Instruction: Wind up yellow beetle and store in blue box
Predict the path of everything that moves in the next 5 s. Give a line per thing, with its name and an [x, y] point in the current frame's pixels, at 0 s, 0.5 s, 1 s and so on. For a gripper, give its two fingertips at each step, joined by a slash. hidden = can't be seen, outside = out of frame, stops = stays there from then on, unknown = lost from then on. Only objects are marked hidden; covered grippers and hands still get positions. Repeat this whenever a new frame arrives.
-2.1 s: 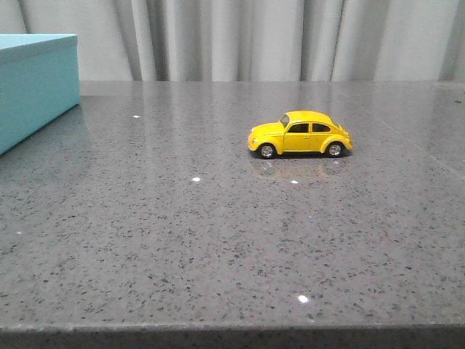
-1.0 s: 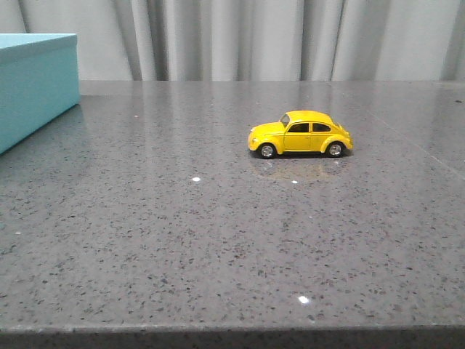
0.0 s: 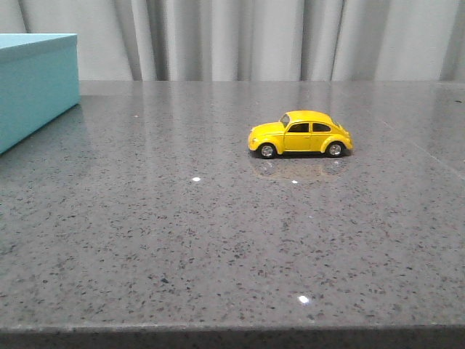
yellow toy beetle car: [301, 135] [301, 135] [301, 135] [301, 135] [301, 135] [301, 135] [301, 135] [331, 134] [360, 133] [309, 133] [220, 133]
robot's right gripper: outside outside outside outside/[415, 10] [280, 61]/[333, 69] [271, 105]/[323, 110] [265, 116]/[316, 121] [299, 114]/[350, 119] [333, 109]/[383, 110] outside/[391, 3] outside

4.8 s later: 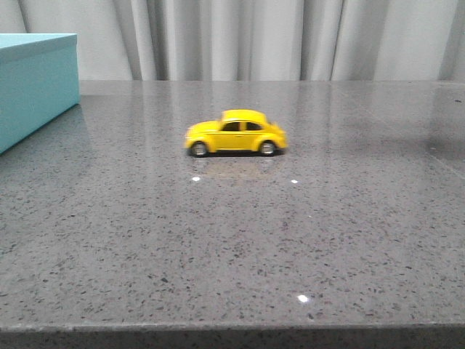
yellow toy beetle car: [236, 133] [195, 134] [154, 134] [113, 135] [113, 135] [113, 135] [111, 78] hidden hidden hidden hidden
robot's left gripper: outside outside [46, 18]/[57, 30] [115, 97]/[118, 116] [127, 101]/[131, 127] [127, 123]/[130, 149] [126, 116]/[128, 132] outside outside outside outside

